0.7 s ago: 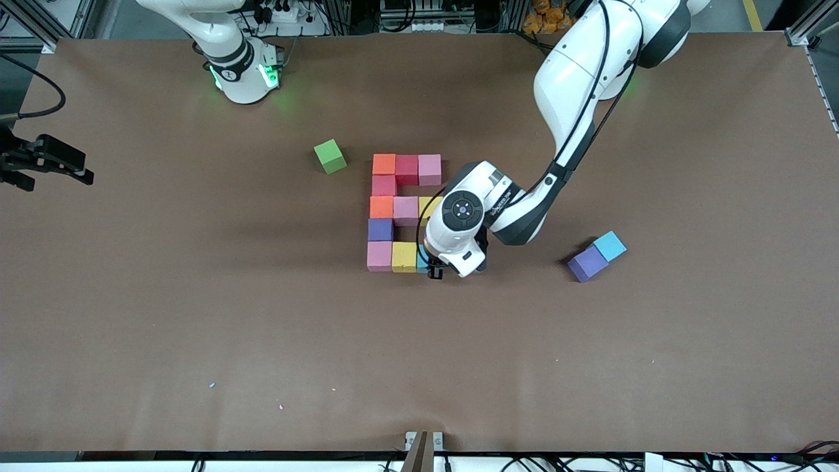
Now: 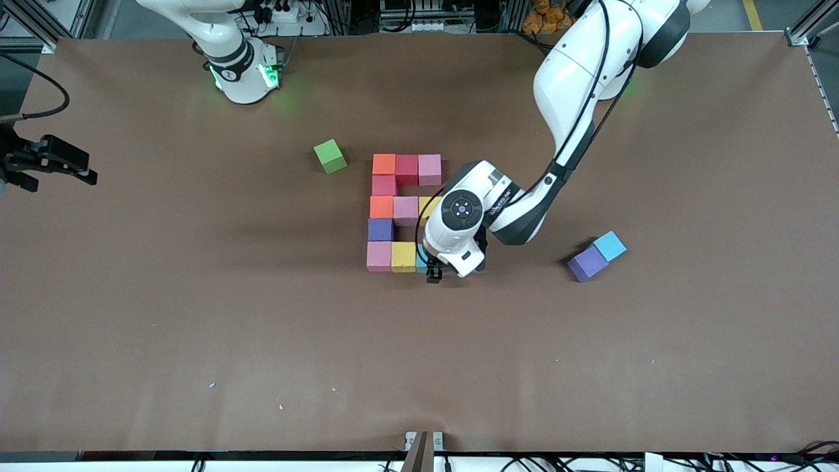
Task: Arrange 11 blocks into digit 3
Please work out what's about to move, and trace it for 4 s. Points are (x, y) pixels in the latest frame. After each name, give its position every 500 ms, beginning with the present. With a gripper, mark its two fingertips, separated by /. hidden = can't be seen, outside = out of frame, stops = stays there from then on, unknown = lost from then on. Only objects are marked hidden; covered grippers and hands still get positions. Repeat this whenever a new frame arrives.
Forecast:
robot's left gripper: (430, 274)/(431, 244) (427, 277)/(429, 241) (498, 294)/(507, 253) (599, 301)/(616, 260) (652, 270)/(678, 232) (674, 248)/(712, 220) (678, 218)/(726, 199) (697, 195)/(751, 181) (696, 173)/(751, 163)
robot's right gripper: (39, 186)/(94, 180) (43, 187)/(98, 180) (44, 187)/(99, 181) (41, 187)/(96, 181) (31, 184)/(88, 177) (30, 179)/(86, 173) (30, 179)/(86, 173) (18, 178)/(75, 172) (20, 178)/(77, 172)

